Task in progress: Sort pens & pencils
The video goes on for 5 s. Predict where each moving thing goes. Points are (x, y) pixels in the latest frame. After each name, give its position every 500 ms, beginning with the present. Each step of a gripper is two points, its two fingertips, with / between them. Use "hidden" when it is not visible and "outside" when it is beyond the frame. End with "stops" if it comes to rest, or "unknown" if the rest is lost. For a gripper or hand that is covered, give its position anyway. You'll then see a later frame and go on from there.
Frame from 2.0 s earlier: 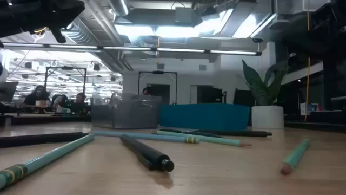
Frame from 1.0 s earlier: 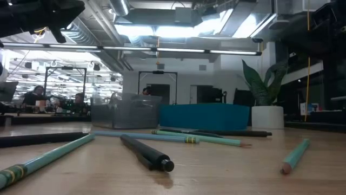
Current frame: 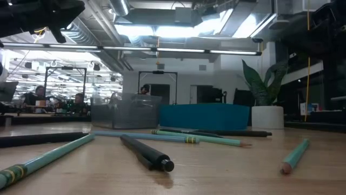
robot's left gripper: (86, 6)/(85, 4) (86, 8)/(85, 5) (84, 4)/(83, 1) outside outside outside outside outside outside outside outside
robot's right gripper: (280, 41)/(280, 41) (283, 15)/(282, 16) (283, 4)/(282, 5) outside outside outside outside outside (262, 6)/(261, 8) outside outside

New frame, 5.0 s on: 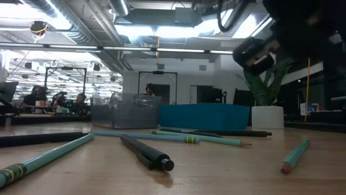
robot's right gripper: outside (281, 82)/(279, 83) (283, 111)/(281, 112) (293, 107)/(291, 108) (300, 109)/(297, 110) (325, 117)/(286, 125) (321, 133)/(288, 137) (326, 152)/(293, 156) (330, 165)/(296, 167) (315, 170)/(284, 169) (298, 169)/(272, 167)

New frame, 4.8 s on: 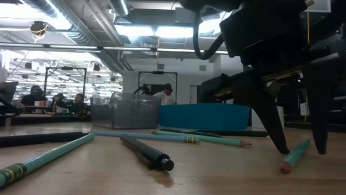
green pencil: (296, 156) (293, 156) (291, 155) (288, 154) (284, 152) (279, 151) (278, 149) (269, 123) (257, 90) (244, 64) (230, 75)
robot's right gripper: (302, 169)/(275, 168) (290, 169)/(269, 166) (286, 169)/(273, 167) (282, 169)/(273, 168) (279, 169)/(274, 168) (274, 154)/(270, 154) (281, 150)/(276, 149) (283, 113)/(278, 113) (277, 78)/(274, 79) (242, 67)/(240, 68) (230, 77)/(228, 77)

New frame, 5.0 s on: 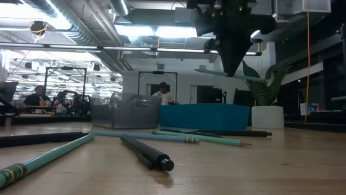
green pencil: (230, 75) (214, 74) hidden hidden hidden hidden hidden hidden hidden hidden hidden
robot's right gripper: (230, 77)/(228, 77) (210, 74)/(209, 74) (201, 75)/(201, 76) (202, 77)/(202, 78) (203, 61)/(201, 64) (201, 32)/(197, 38) (207, 78)/(203, 83) (181, 80)/(181, 86) (174, 105)/(177, 109) (177, 126)/(179, 128) (171, 119)/(174, 122)

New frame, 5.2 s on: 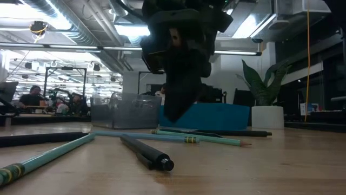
robot's right gripper: (167, 115)/(170, 119) (167, 114)/(170, 118) (167, 122)/(169, 125) (165, 132)/(167, 135) (147, 95)/(149, 100) (165, 110)/(166, 112) (164, 125)/(165, 126) (161, 124)/(162, 126) (163, 129)/(164, 130) (161, 129)/(162, 131) (162, 136)/(163, 137)

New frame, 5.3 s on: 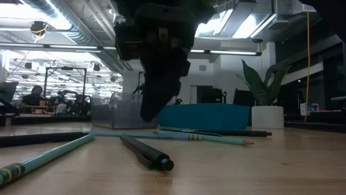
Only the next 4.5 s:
light blue pencil: (144, 135) (144, 135) (146, 135) (148, 135) (148, 135) (148, 135) (148, 135) (146, 135) (145, 135) (137, 125)
robot's right gripper: (145, 115)/(146, 118) (161, 128)/(161, 130) (159, 130)/(159, 132) (160, 123)/(161, 125) (161, 123)/(161, 125) (161, 124)/(161, 125) (164, 136)/(164, 137) (163, 137)/(164, 138) (163, 137)/(163, 137) (161, 130)/(161, 130)

